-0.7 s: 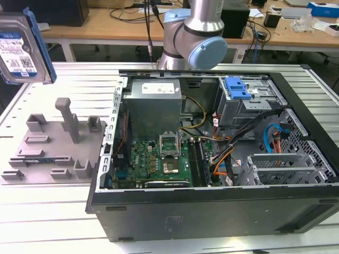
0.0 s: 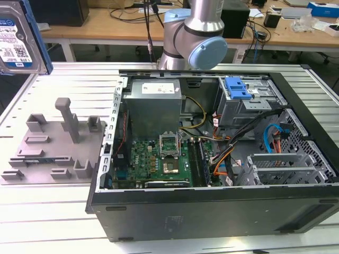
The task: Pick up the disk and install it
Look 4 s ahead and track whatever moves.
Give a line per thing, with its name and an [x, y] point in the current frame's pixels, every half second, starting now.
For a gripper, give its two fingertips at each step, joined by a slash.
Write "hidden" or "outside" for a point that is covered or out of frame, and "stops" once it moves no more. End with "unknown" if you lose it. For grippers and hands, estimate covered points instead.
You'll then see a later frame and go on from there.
hard disk in blue caddy: [10, 39] [12, 41] [16, 43] [22, 47] [33, 53] [44, 56] [56, 60] [69, 63] [86, 67]
gripper: outside outside outside [3, 29]/outside [14, 34]/[7, 41] [24, 37]/[17, 44] [39, 40]/[33, 48] [52, 43]/[47, 51] [67, 46]/[62, 54]

